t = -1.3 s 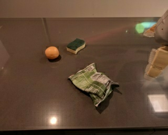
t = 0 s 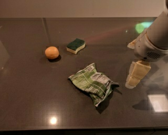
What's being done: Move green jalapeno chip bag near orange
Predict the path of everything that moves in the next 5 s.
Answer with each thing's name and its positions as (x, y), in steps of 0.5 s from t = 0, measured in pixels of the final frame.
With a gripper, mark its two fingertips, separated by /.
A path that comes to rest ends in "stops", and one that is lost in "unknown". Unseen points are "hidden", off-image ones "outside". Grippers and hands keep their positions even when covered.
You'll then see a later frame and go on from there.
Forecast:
green jalapeno chip bag: (93, 84) (93, 84) (93, 84) (91, 82) (87, 79) (85, 73) (82, 66) (78, 58) (75, 53) (75, 54) (75, 58)
orange: (52, 53) (52, 53) (52, 53) (52, 53) (52, 53) (52, 53) (52, 53) (52, 53) (52, 53) (51, 52) (48, 51)
robot gripper: (129, 87)/(128, 46) (119, 93)/(118, 54) (111, 97)/(110, 61) (105, 95)/(103, 69) (102, 83)/(101, 78) (99, 72)/(98, 68) (94, 63)/(93, 60) (88, 54)/(87, 52) (84, 50)/(82, 47) (84, 51)/(82, 47) (83, 55)/(82, 44)

